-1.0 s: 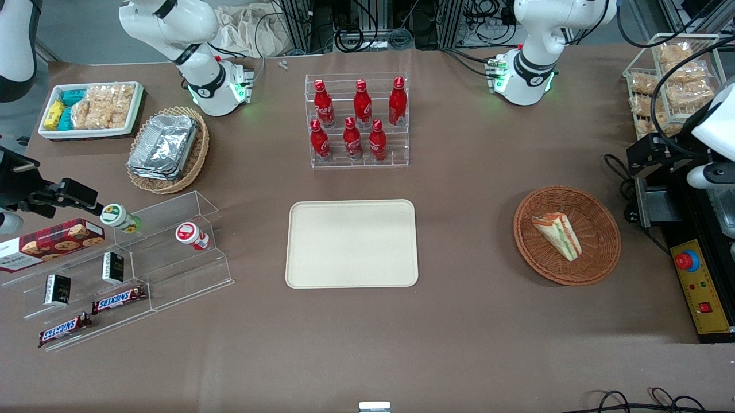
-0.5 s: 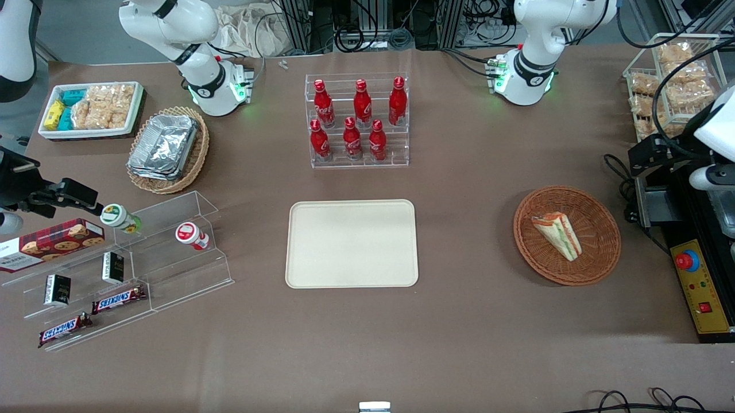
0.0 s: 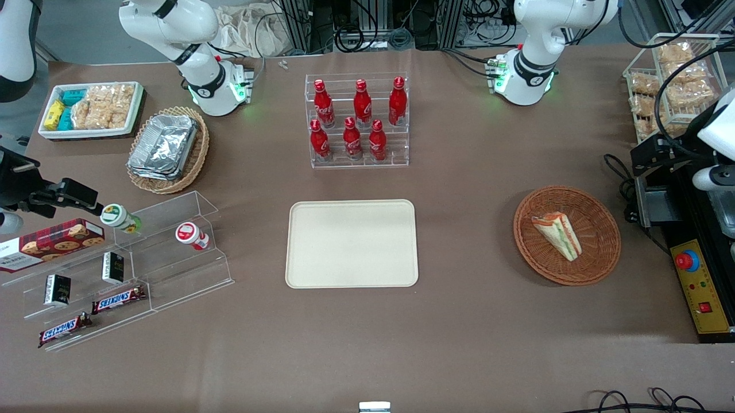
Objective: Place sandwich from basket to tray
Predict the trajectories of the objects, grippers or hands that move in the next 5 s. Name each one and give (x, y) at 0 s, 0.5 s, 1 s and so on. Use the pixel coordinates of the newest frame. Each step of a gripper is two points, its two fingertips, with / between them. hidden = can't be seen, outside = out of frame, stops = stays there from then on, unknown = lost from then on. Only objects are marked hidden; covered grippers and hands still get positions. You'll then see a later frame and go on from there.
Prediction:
wrapped triangular sandwich: (558, 234) (558, 234) (558, 234) (558, 234) (558, 234) (558, 234) (565, 229) (590, 214) (557, 206) (488, 210) (435, 218)
gripper: (634, 173)/(687, 173) (626, 185)/(676, 185) (603, 208)/(647, 203) (567, 228)/(598, 213) (550, 231)/(574, 213) (549, 236)/(567, 220) (564, 227)/(571, 220) (592, 208)/(597, 204) (558, 200)/(564, 197) (481, 187)/(487, 186) (417, 209)/(422, 209)

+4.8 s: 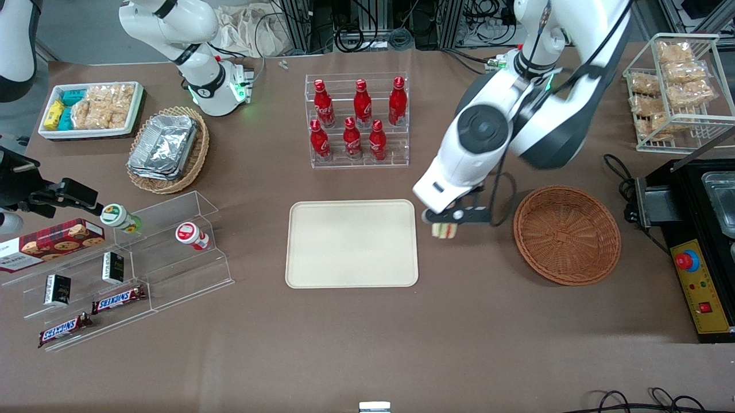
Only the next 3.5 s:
wrapped triangular sandwich: (444, 213) (420, 225) (400, 235) stops
gripper: (440, 198)/(445, 198) (401, 217)/(406, 217) (395, 226)/(405, 226) (408, 226)/(441, 223) (527, 204)/(572, 204) (614, 194)/(666, 192) (635, 185)/(686, 182) (637, 186)/(688, 181)

